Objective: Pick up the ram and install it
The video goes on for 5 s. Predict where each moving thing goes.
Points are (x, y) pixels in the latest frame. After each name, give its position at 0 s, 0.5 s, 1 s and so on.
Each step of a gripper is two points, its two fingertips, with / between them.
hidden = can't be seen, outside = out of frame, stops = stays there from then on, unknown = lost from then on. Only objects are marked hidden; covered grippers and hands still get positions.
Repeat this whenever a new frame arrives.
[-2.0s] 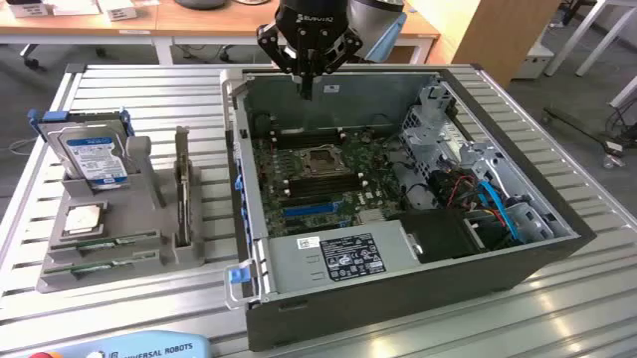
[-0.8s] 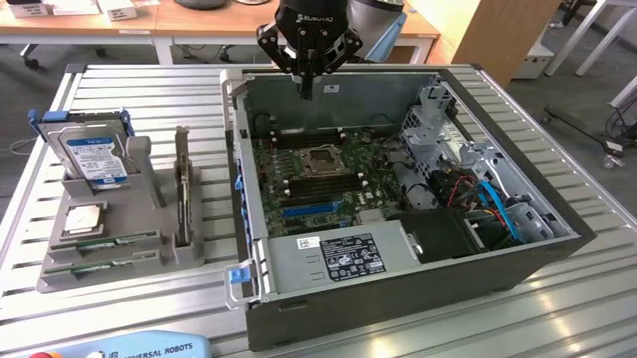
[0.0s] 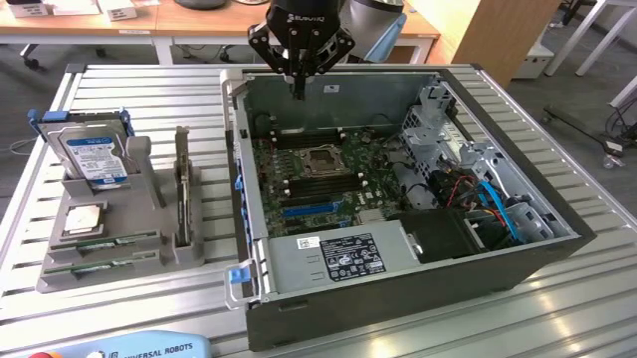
gripper: (298, 95)/(298, 95) (288, 96)/(288, 96) (277, 97)/(277, 97) (268, 97)/(267, 97) (257, 98)/(256, 98) (245, 98)/(245, 98) (233, 99)/(232, 99) (219, 100)/(219, 100) (203, 101)/(203, 101) (187, 102)/(187, 102) (171, 102)/(171, 102)

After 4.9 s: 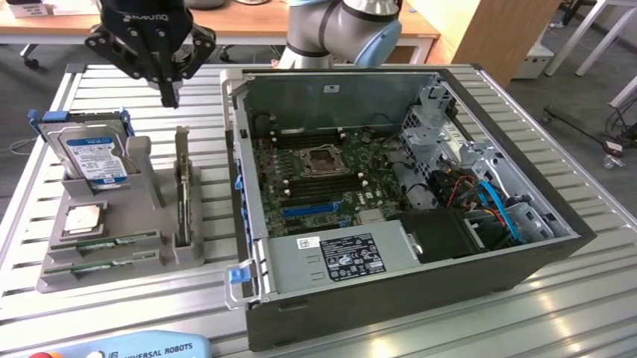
gripper: (175, 102)/(175, 102) (159, 103)/(159, 103) (143, 104)/(143, 104) (128, 104)/(128, 104) (114, 105)/(114, 105) (105, 105)/(105, 106) (104, 106)/(104, 106) (102, 106)/(101, 106) (101, 106)/(101, 106) (100, 109)/(100, 109) (97, 113)/(97, 113)

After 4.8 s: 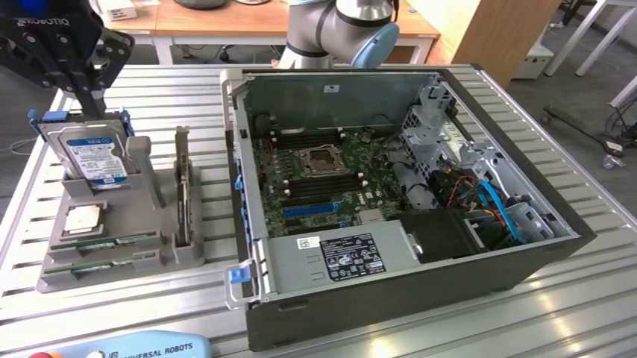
gripper: (98, 112)/(98, 112) (95, 116)/(95, 116) (92, 120)/(91, 120) (88, 125)/(88, 125) (85, 128)/(85, 128) stops

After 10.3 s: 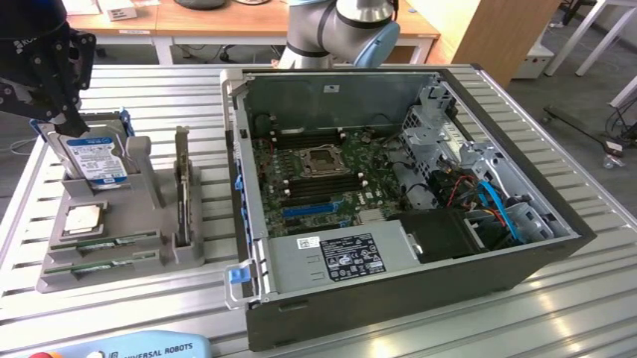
gripper: (75, 131)/(75, 131) (74, 132)/(74, 132) (73, 133)/(73, 133) (73, 133)/(73, 133) (72, 134)/(72, 134) (72, 134)/(72, 135) (72, 134)/(72, 135) (72, 134)/(72, 135) (74, 130)/(70, 140) (74, 129)/(70, 140) (77, 134)/(73, 145)

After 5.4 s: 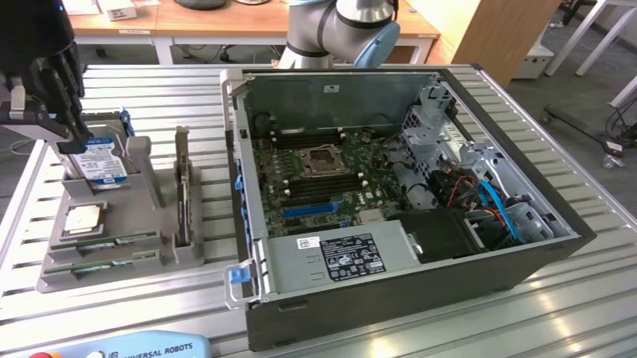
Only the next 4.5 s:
gripper: (79, 139)/(76, 150) (82, 145)/(79, 155) (85, 150)/(82, 161) (88, 155)/(84, 166) (88, 156)/(85, 166) (87, 158)/(84, 168) (87, 161)/(83, 172) (86, 164)/(82, 175) (85, 168)/(81, 179) (84, 171)/(80, 183)

